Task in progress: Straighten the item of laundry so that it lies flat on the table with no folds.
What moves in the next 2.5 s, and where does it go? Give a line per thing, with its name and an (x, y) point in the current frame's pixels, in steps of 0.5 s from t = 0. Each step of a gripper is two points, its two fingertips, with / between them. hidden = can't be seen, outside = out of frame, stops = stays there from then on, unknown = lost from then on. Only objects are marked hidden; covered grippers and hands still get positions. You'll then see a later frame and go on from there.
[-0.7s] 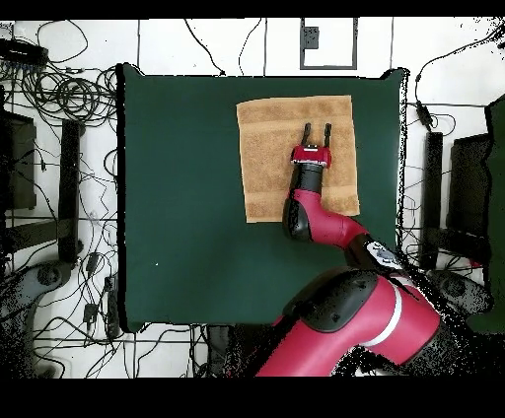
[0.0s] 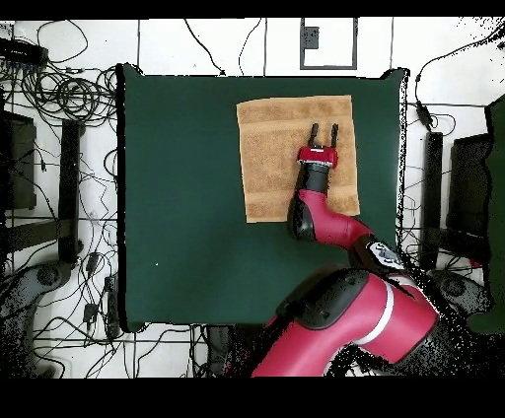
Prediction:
gripper: (320, 124)/(335, 125) (322, 123)/(337, 124) (324, 122)/(339, 123) (326, 119)/(341, 119) (329, 116)/(344, 116) (330, 114)/(345, 115)

